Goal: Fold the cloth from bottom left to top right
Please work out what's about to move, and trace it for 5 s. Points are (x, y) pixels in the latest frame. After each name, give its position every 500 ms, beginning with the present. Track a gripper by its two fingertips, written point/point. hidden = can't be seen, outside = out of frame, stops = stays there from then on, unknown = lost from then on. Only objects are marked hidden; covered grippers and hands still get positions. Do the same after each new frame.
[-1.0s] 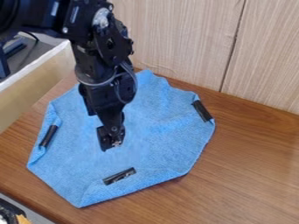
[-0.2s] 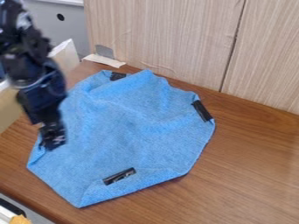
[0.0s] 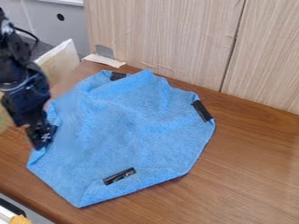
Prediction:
blue cloth with black tape: (120, 136) (120, 136) (120, 136) (120, 136) (119, 135) (118, 134) (119, 133) (140, 129) (154, 131) (160, 133) (160, 133)
black robot gripper: (36, 149)/(35, 130) (36, 145)/(34, 128) (45, 144)/(43, 128) (46, 148)/(45, 132) (42, 148)/(42, 136) (41, 142)/(42, 137) (41, 132)/(42, 127) (95, 101)/(95, 97) (149, 114)/(150, 109) (173, 128)/(173, 122) (174, 133)/(172, 119)

